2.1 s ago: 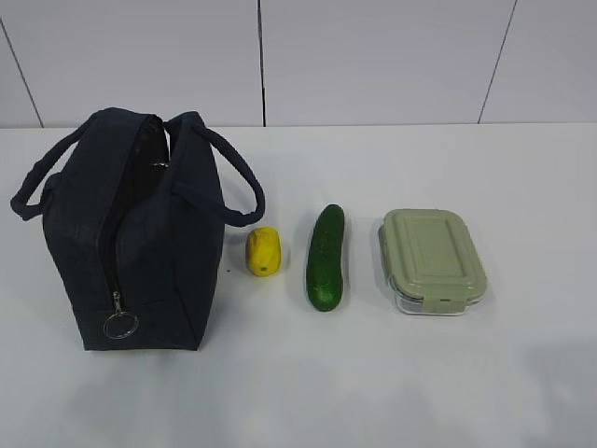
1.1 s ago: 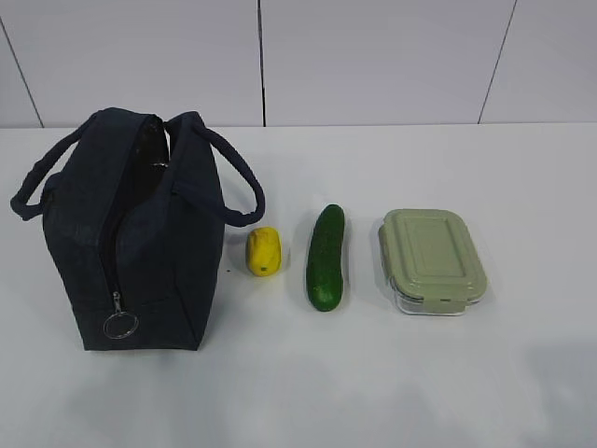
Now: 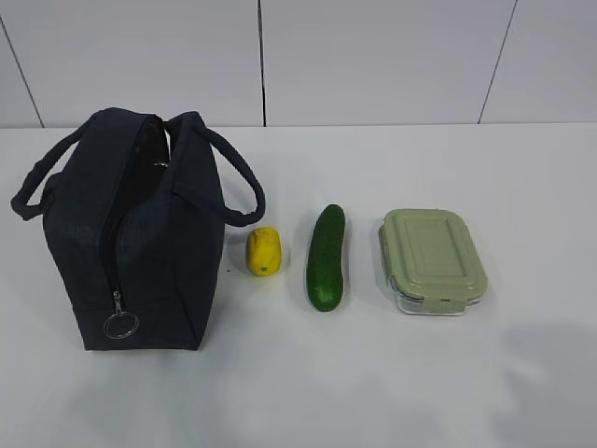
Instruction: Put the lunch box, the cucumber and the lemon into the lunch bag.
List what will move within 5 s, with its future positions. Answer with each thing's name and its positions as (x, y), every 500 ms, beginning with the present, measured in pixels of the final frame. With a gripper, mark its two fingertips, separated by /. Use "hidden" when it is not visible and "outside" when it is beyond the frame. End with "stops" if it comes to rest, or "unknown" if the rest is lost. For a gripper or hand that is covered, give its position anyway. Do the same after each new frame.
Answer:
glass lunch box with green lid: (433, 261) (433, 261) (433, 261) (433, 261) (433, 261) (433, 261) (433, 261) (433, 261) (430, 264) (426, 269) (421, 273)
robot's right gripper: outside (549, 313)/(580, 315) (449, 213)/(474, 230) (484, 200)/(502, 221) (481, 229)/(502, 246) (465, 244)/(488, 263) (457, 238)/(479, 257) (446, 248)/(467, 268) (433, 248)/(453, 268) (419, 251)/(437, 271) (422, 259)/(437, 275)

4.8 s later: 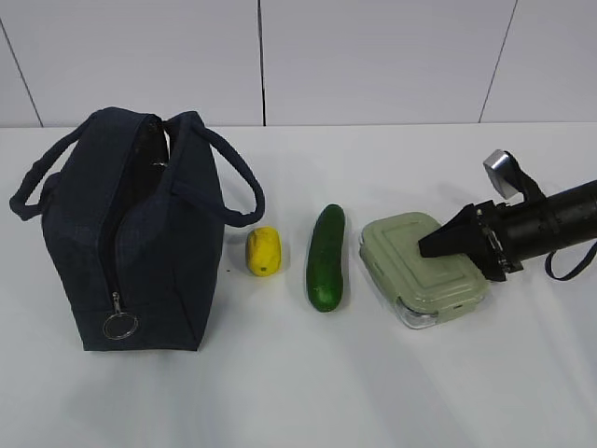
dark navy lunch bag: (135, 231) (135, 231) (135, 231) (135, 231) (135, 231) (135, 231) (121, 231) (85, 188) (90, 197) (93, 201) (95, 201)
glass lunch box with green lid: (424, 270) (417, 279) (412, 279) (411, 278) (411, 278) (411, 278) (411, 278) (411, 278) (408, 275) (411, 250) (397, 221)
robot's left gripper: outside outside outside outside outside (69, 168)/(99, 168) (64, 192)/(72, 193) (41, 123)/(42, 123) (98, 159)/(99, 159) stops
robot's right gripper: (420, 255)/(438, 273) (424, 259)/(436, 272) (425, 260)/(435, 272) (425, 260)/(435, 272) (425, 260)/(435, 272) (424, 260)/(435, 272) (424, 260)/(435, 272) (425, 261)/(435, 273) (424, 260)/(435, 274) (426, 241)/(438, 255) (423, 203)/(435, 219)

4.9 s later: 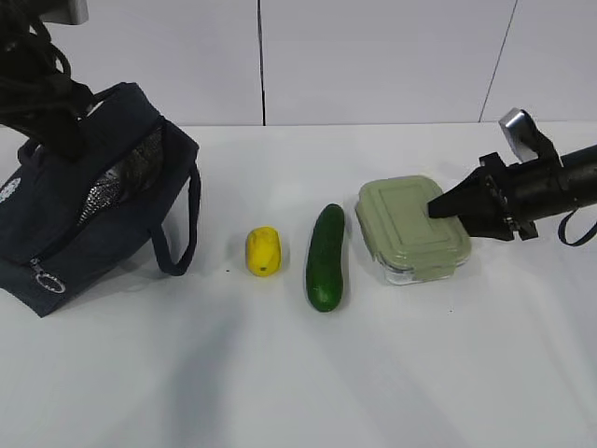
dark navy lunch bag: (93, 201) (99, 202) (106, 204) (109, 207) (110, 208) (118, 213) (125, 222) (117, 231) (114, 237) (115, 245) (115, 247)
glass lunch box with green lid: (413, 229) (346, 196) (280, 164) (239, 182) (217, 200) (190, 203) (161, 218) (141, 234) (136, 245) (136, 255) (132, 259)
yellow lemon: (263, 251) (263, 251) (263, 251) (263, 251) (263, 251) (263, 251) (263, 251) (266, 252) (272, 256) (275, 258) (280, 258)
robot's left gripper: (97, 158)/(98, 158) (97, 158)/(98, 158) (108, 159)/(109, 159) (150, 164)/(150, 164) (156, 166)/(157, 166) (163, 166)/(163, 166) (182, 174)/(183, 174) (184, 174)/(185, 174) (182, 171)/(183, 171) (188, 192)/(189, 192) (190, 196)/(191, 196)
robot's right gripper: (427, 212)/(440, 227) (380, 157)/(393, 173) (293, 127)/(308, 146) (253, 162)/(268, 180) (231, 179)/(245, 198) (192, 173)/(207, 191) (172, 195)/(190, 210) (140, 217)/(159, 230) (145, 239)/(165, 251) (145, 243)/(165, 254) (139, 249)/(165, 263)

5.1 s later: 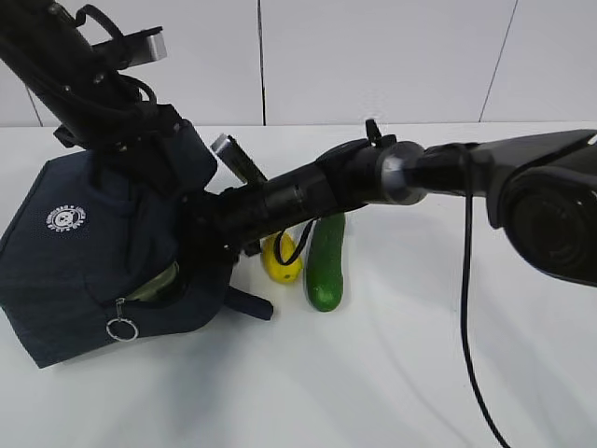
glass lunch box with green lid: (131, 259) (131, 259) (131, 259) (131, 259) (131, 259) (134, 259) (141, 259) stops
green cucumber: (326, 258) (328, 258) (328, 258) (330, 258) (332, 257) (316, 251) (278, 241) (244, 241) (211, 246) (184, 254) hidden
robot's right gripper: (147, 244)/(172, 258) (219, 184)/(244, 199) (311, 199)/(341, 204) (317, 217)/(348, 222) (305, 236)/(328, 241) (283, 198)/(300, 203) (251, 192)/(267, 200) (187, 219)/(201, 229) (173, 189)/(181, 202) (159, 197)/(170, 215) (177, 191)/(194, 219)

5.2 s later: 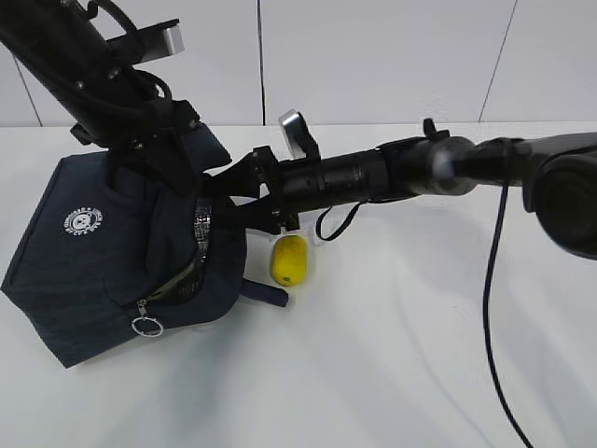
yellow lemon: (289, 260) (289, 260) (289, 260) (289, 260) (288, 256) (287, 248) (262, 231) (235, 212) (211, 208) (205, 225) (209, 231)
robot's right gripper: (202, 192)/(220, 217) (267, 194)/(294, 205) (291, 235)/(326, 239) (273, 272)/(312, 268) (272, 261)/(304, 258) (276, 258)/(296, 257) (285, 249)/(304, 248) (239, 221)/(257, 223) (198, 219)/(213, 227) (189, 229)/(207, 239) (198, 240)/(218, 248)

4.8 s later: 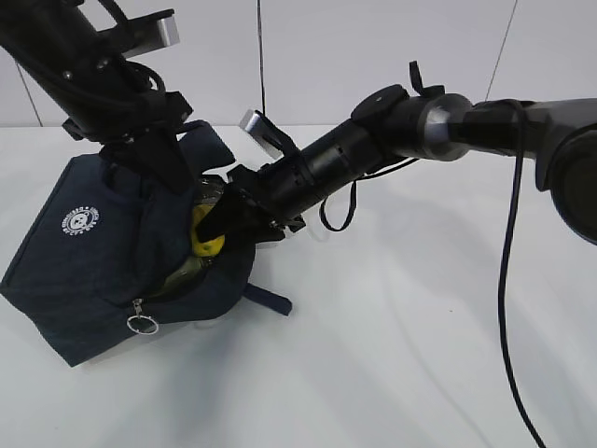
dark navy lunch bag: (128, 245) (128, 245) (128, 245) (128, 245) (128, 245) (128, 245) (128, 245) (128, 245) (131, 243) (167, 230) (204, 216)
glass lunch box with green lid: (152, 256) (152, 256) (152, 256) (152, 256) (152, 256) (152, 256) (152, 256) (152, 256) (154, 255) (182, 247) (209, 239)
yellow lemon: (207, 231) (210, 233) (213, 236) (215, 238) (215, 238) (215, 238) (214, 238) (214, 236) (214, 234) (230, 213) (246, 192)
robot's left gripper: (188, 187)/(189, 187) (188, 188)/(189, 188) (188, 188)/(189, 188) (188, 188)/(189, 188) (188, 188)/(189, 188) (188, 188)/(189, 188) (188, 189)/(188, 189) (188, 189)/(188, 189) (187, 189)/(188, 189) (187, 189)/(188, 189) (203, 182)/(203, 182)
robot's right gripper: (194, 237)/(214, 246) (199, 241)/(222, 249) (204, 236)/(232, 245) (218, 229)/(244, 238) (247, 227)/(271, 235) (239, 237)/(260, 248) (234, 238)/(253, 250) (237, 236)/(249, 243) (234, 243)/(238, 246) (235, 238)/(236, 238) (253, 179)/(254, 180)

